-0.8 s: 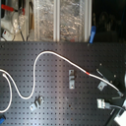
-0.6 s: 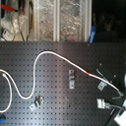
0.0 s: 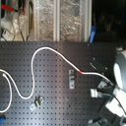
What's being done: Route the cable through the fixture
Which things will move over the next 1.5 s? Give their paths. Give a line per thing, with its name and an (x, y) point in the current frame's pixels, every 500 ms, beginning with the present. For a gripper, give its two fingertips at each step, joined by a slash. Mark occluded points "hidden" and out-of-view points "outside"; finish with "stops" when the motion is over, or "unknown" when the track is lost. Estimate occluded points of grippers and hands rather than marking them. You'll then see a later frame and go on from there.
white cable with red marker: (40, 75) (36, 72) (34, 71) (33, 70)
robot's right gripper: (109, 82)/(109, 81) (101, 79)/(102, 78) (96, 76)/(96, 75) (93, 75)/(94, 74)

